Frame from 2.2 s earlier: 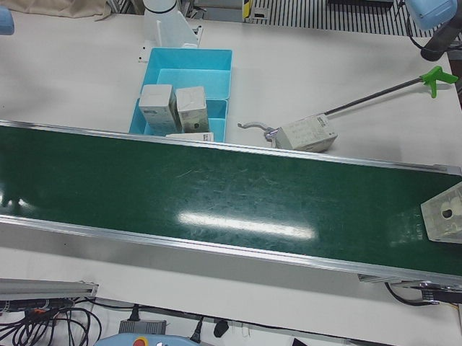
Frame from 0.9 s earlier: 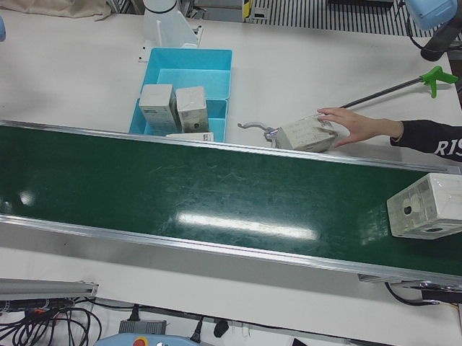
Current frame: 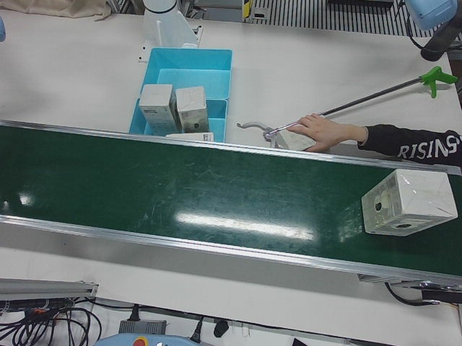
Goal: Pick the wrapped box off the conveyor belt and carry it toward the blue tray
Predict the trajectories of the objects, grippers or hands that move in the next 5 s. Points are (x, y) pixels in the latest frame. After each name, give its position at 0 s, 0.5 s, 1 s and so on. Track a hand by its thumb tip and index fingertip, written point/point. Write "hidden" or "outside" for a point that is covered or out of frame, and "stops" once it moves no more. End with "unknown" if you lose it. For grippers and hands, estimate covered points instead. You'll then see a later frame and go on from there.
large plastic-wrapped white box: (409, 203) (393, 201) (377, 199) (361, 197) (346, 195) (331, 193) (317, 191) (301, 190) (285, 188) (269, 186) (254, 184)
small wrapped printed box: (303, 138) (351, 139) (399, 139) (446, 139) (439, 132) (427, 125) (415, 118) (411, 117) (408, 117) (414, 128) (421, 141)
human hand: (305, 151)/(287, 128) (350, 145)/(340, 127) (394, 138)/(392, 125) (439, 132)/(445, 124) (436, 135)/(433, 127) (430, 138)/(415, 130) (423, 141)/(398, 133) (421, 138)/(393, 133) (419, 135)/(389, 133) (421, 134)/(391, 137) (423, 135)/(394, 142)

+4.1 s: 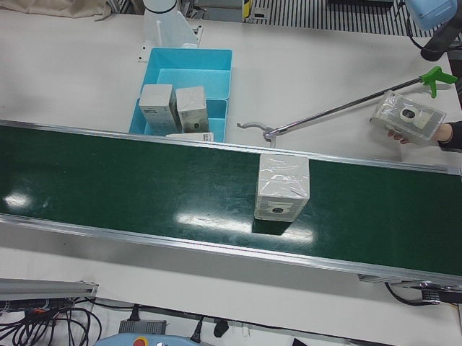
large plastic-wrapped white box: (282, 187) (267, 186) (251, 184) (235, 182) (220, 180) (205, 179) (189, 177) (175, 176) (161, 174) (147, 172) (133, 170)
small wrapped printed box: (408, 118) (415, 130) (422, 143) (429, 154) hidden hidden hidden hidden hidden hidden hidden
human hand: (419, 134)/(388, 133) (421, 134)/(392, 138) (424, 135)/(395, 143) (426, 135)/(398, 148) outside outside outside outside outside outside outside

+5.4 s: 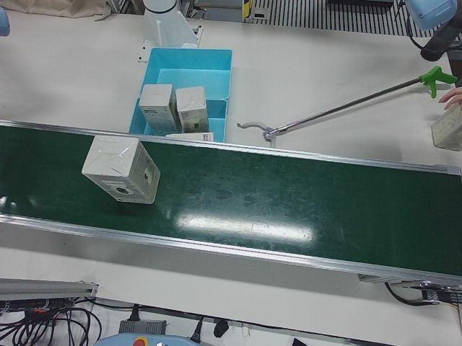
large plastic-wrapped white box: (121, 169) (108, 167) (94, 166) (80, 164) (67, 163) (55, 161) (42, 160) (32, 158) (22, 157) (16, 156) (11, 155)
small wrapped printed box: (453, 128) (455, 149) (457, 166) (458, 167) (457, 160) (455, 147) (454, 133) (454, 133) (455, 134) hidden hidden
human hand: (460, 110)/(445, 109) outside outside outside outside outside (460, 124)/(455, 118) (460, 128)/(457, 123) (461, 133)/(458, 128) outside outside

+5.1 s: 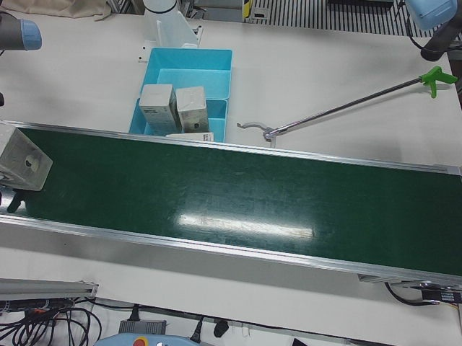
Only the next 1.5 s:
large plastic-wrapped white box: (9, 155) (24, 124) (38, 93) (109, 85)
five-fingered robot hand: (2, 99)/(1, 195) (21, 77)/(8, 152) (40, 56)/(16, 109) (111, 49)/(93, 94)

